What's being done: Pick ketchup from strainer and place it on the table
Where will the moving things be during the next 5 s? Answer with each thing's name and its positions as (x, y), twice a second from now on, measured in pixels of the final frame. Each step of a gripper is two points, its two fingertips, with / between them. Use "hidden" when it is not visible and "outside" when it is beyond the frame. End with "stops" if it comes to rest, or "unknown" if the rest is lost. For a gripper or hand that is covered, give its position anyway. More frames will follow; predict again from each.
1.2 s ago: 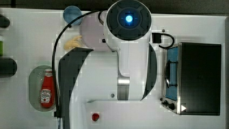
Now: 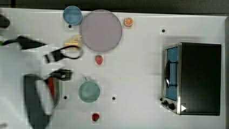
red ketchup bottle: (47, 90) (47, 90) (47, 90) (48, 90) (48, 89) (49, 91) (41, 92) (36, 83) (44, 72) hidden hidden
gripper: (64, 73)/(41, 65) (33, 93)/(12, 93) (35, 90)/(16, 91) (52, 94)/(36, 93) (53, 94)/(39, 93) (51, 92)/(41, 92) (44, 100)/(33, 97) (20, 96)/(5, 93) (35, 81)/(20, 78) (85, 61)/(72, 52) (120, 62)/(109, 53)

